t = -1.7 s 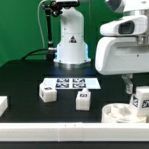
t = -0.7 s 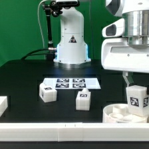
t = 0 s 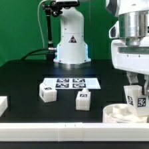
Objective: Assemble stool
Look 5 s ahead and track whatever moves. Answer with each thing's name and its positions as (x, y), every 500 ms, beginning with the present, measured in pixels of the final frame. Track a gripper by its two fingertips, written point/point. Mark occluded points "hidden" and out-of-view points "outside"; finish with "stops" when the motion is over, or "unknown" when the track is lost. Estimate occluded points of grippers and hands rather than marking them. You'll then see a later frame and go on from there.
gripper: (138, 91)/(147, 94) (142, 92)/(143, 95) (146, 92)/(141, 95) (148, 86)/(141, 93) (147, 78)/(148, 83) (135, 78)/outside (132, 78)/outside (127, 79)/outside (128, 81)/outside (128, 92)/(146, 86) (130, 95)/(148, 88)

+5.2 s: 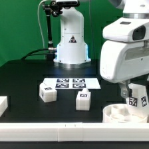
white stool leg: (136, 102) (135, 102) (135, 102) (138, 102) (140, 102) (141, 103) stops
round white stool seat: (125, 116) (122, 116) (122, 116) (122, 115) (123, 114) (124, 115) stops
gripper: (129, 96)/(148, 89) (133, 95)/(143, 92) (132, 94)/(144, 92) (132, 93)/(148, 94) (134, 92)/(148, 95) (137, 92)/(148, 96) (140, 91)/(147, 97) (143, 92)/(142, 97) (148, 93)/(143, 96) (147, 93)/(142, 97) (135, 83)/(135, 87)

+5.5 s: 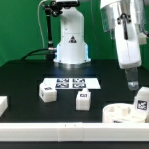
gripper: (134, 84)/(135, 88) (133, 84)/(135, 88) (111, 86)/(126, 88) (103, 87)/(127, 88) (87, 89)/(117, 91) (82, 90)/(112, 92) (65, 95)/(92, 98) (66, 94)/(92, 97) (67, 96)/(93, 98) (68, 92)/(92, 95) (64, 95)/(89, 97)

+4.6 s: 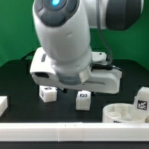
white stool leg: (83, 100) (83, 100) (83, 100) (83, 100) (83, 100) (83, 100) (83, 87) (84, 76) (85, 73) (85, 75) (94, 81)
gripper: (68, 92)/(92, 95) (65, 95)/(89, 98) (69, 98)/(94, 98) (71, 103)/(96, 103) (72, 108)/(97, 108) (77, 108)/(90, 108) (75, 99)/(88, 99) (76, 84)/(91, 84) (73, 87)/(89, 87) (76, 77)/(93, 76) (81, 77)/(99, 76)

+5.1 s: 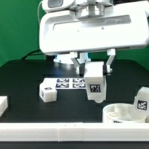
white stool leg: (95, 82) (101, 87) (113, 91) (115, 92) (115, 92) (114, 92) (112, 96) (112, 97) (114, 97) stops
gripper: (84, 76)/(102, 75) (91, 74)/(110, 73) (109, 81)/(127, 81) (107, 82)/(123, 82) (105, 80)/(122, 80) (107, 80)/(124, 80) (107, 83)/(124, 84) (104, 88)/(121, 88) (107, 86)/(123, 87) (101, 88)/(128, 89) (88, 77)/(121, 76)

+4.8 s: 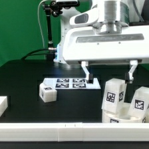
gripper: (94, 83)/(126, 83) (83, 73)/(116, 72) (82, 78)/(114, 76) (85, 78)/(114, 76) (86, 80)/(113, 82) (88, 81)/(115, 84) (97, 85)/(125, 88) (103, 87)/(118, 89) (103, 87)/(117, 89) (105, 87)/(114, 91) (108, 88)/(110, 92)

